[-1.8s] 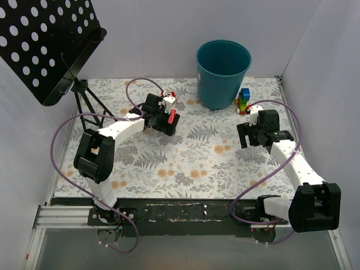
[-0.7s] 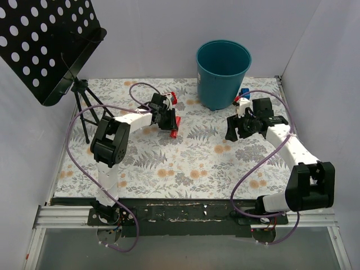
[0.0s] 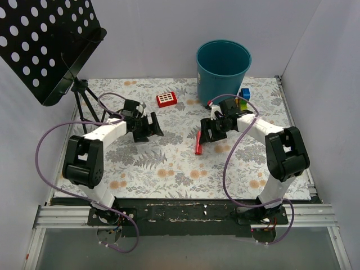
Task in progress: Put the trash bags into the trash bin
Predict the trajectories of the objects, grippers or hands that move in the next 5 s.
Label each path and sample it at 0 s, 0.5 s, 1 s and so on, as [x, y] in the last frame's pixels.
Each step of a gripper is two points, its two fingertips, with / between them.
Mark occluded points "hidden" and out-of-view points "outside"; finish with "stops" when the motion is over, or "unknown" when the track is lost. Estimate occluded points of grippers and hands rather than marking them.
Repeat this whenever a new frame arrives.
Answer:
red trash bag roll: [199, 143] [195, 143] [187, 143] [186, 143] [189, 142] [191, 141] [192, 137] [193, 135] [194, 134] [196, 133] [197, 132]
single red trash bag: [199, 143] [195, 143] [187, 143] [186, 143] [189, 142] [191, 141] [192, 137] [193, 135] [194, 134] [196, 133] [197, 132]
robot's left gripper: [150, 141]/[164, 135] [149, 146]/[164, 143] [153, 144]/[166, 140] [148, 138]/[161, 133] [153, 139]/[165, 134] [157, 137]/[168, 132] [175, 132]/[183, 131] [184, 129]/[187, 129] [187, 135]/[191, 134] [191, 134]/[193, 133] [192, 134]/[195, 133]
robot's right gripper: [200, 143]/[210, 141] [190, 142]/[197, 141] [190, 138]/[196, 137] [184, 143]/[192, 142] [192, 143]/[192, 143] [194, 142]/[194, 142] [191, 134]/[191, 134] [193, 135]/[193, 135] [196, 134]/[196, 134] stops

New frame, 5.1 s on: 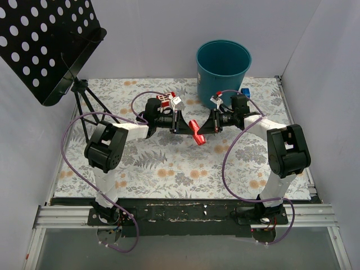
red trash bag roll: [197, 132] [198, 131] [197, 135] [196, 141] [197, 143] [201, 141] [206, 140] [214, 140] [225, 139] [228, 136] [220, 128]
single red trash bag: [197, 132] [198, 131] [197, 135] [196, 141] [189, 140] [178, 134] [173, 136] [179, 150] [189, 151] [195, 149] [193, 146]
robot's left gripper: [193, 134]/[195, 133] [194, 133]/[195, 133] [195, 133]/[195, 133] [192, 143]/[192, 143] [179, 131]/[179, 131] [164, 114]/[165, 114] [139, 124]/[139, 125] [127, 149]/[127, 150] [147, 146]/[155, 157] [166, 138]/[174, 147] [188, 128]/[191, 142]
robot's right gripper: [197, 132]/[197, 132] [198, 131]/[198, 131] [199, 131]/[199, 131] [205, 138]/[212, 138] [212, 142]/[224, 140] [197, 138]/[209, 135] [194, 139]/[206, 135] [204, 138]/[216, 135] [224, 138]/[236, 137] [228, 139]/[228, 139] [219, 131]/[220, 130]

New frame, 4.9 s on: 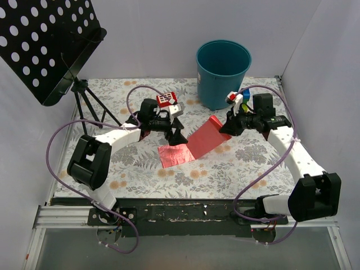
red trash bag roll: [220, 127] [219, 133] [217, 139] [214, 146] [212, 151] [205, 154] [195, 157] [192, 157] [188, 156] [184, 158] [178, 161]
single red trash bag: [193, 145] [191, 148] [189, 150] [187, 151] [185, 153] [181, 157] [176, 162] [173, 158] [167, 153] [161, 161] [156, 169]
robot's left gripper: [184, 129]/[188, 142] [210, 138]/[209, 149] [206, 153]/[206, 153] [205, 160]/[205, 160] [202, 152]/[202, 152] [177, 166]/[177, 166] [170, 169]/[170, 170] [171, 160]/[172, 161] [168, 154]/[169, 154] [151, 173]/[151, 174] [147, 177]/[148, 178]
robot's right gripper: [220, 130]/[221, 129] [218, 135]/[219, 134] [220, 146]/[220, 146] [221, 155]/[227, 156] [222, 152]/[230, 152] [220, 149]/[230, 150] [198, 152]/[208, 147] [191, 154]/[201, 147] [189, 151]/[200, 145] [186, 152]/[196, 145] [176, 158]/[186, 149]

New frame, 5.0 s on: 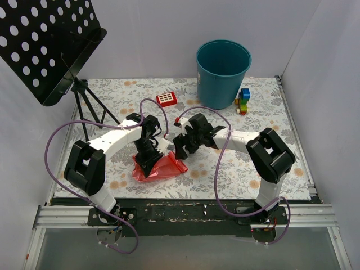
red trash bag roll: [178, 161] [180, 160] [176, 164] [179, 159] [180, 157] [179, 158] [178, 158] [178, 158] [179, 157] [183, 152] [197, 132]
single red trash bag: [156, 169] [156, 168] [152, 171] [152, 154] [149, 154] [145, 168] [142, 172] [140, 174] [139, 176] [146, 173] [162, 160]
robot's left gripper: [147, 177]/[148, 178] [146, 178]/[147, 179] [142, 180]/[143, 181] [154, 157]/[155, 158] [135, 165]/[136, 166] [122, 183]/[123, 184] [122, 185]/[124, 188] [132, 164]/[139, 173] [132, 154]/[141, 163] [137, 145]/[146, 152] [168, 122]/[172, 133]
robot's right gripper: [176, 157]/[185, 149] [184, 150]/[195, 141] [174, 159]/[182, 147] [179, 156]/[188, 146] [177, 153]/[186, 143] [176, 157]/[185, 147] [171, 156]/[180, 147] [166, 151]/[173, 143] [172, 153]/[178, 146] [177, 152]/[178, 151] [185, 128]/[186, 127]

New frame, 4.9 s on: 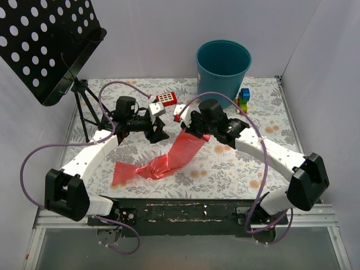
red trash bag roll: [196, 133] [199, 120] [201, 119] [202, 118] [202, 118] [204, 115] [204, 117] [212, 115] [219, 111] [218, 113] [217, 115]
single red trash bag: [162, 162] [164, 148] [166, 147] [167, 148] [168, 148] [169, 147] [167, 150] [173, 146] [178, 142] stops
robot's left gripper: [165, 126]/[169, 136] [184, 122]/[185, 134] [183, 117]/[186, 128] [186, 117]/[189, 127] [190, 118]/[191, 125] [191, 121]/[191, 122] [195, 121]/[195, 122] [194, 123]/[195, 124] [190, 107]/[199, 123] [207, 108]/[212, 121] [211, 121]/[211, 123]
robot's right gripper: [185, 129]/[185, 128] [188, 113]/[188, 112] [189, 112]/[190, 110] [190, 111]/[191, 109] [190, 110]/[191, 108] [196, 104]/[196, 102] [195, 108]/[196, 107] [213, 106]/[214, 106] [213, 99]/[214, 98] [209, 104]/[210, 104] [209, 105]/[210, 104]

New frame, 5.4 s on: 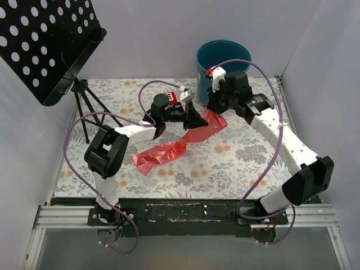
red trash bag roll: [217, 115] [214, 115] [215, 115] [234, 114] [262, 130] [273, 142] hidden [273, 142] [273, 142] hidden [273, 142]
single red trash bag: [178, 144] [176, 143] [172, 142] [167, 143] [163, 144] [164, 126] [169, 89] [173, 62] [177, 56] [187, 76] [196, 94]
robot's left gripper: [208, 124]/[209, 125] [206, 114]/[206, 115] [195, 101]/[196, 101] [183, 103]/[184, 103] [186, 107]/[186, 108] [189, 82]/[190, 83] [183, 44]/[184, 45] [167, 6]/[169, 6] outside [155, 29]/[177, 39] [142, 83]/[161, 102]
robot's right gripper: [209, 105]/[210, 105] [199, 112]/[200, 111] [206, 108]/[206, 108] [228, 101]/[228, 101] [266, 128]/[267, 128] [260, 123]/[276, 122] [199, 131]/[210, 119] [168, 108]/[178, 94] [173, 94]/[176, 91] [196, 91]/[196, 91] [200, 93]/[200, 93]

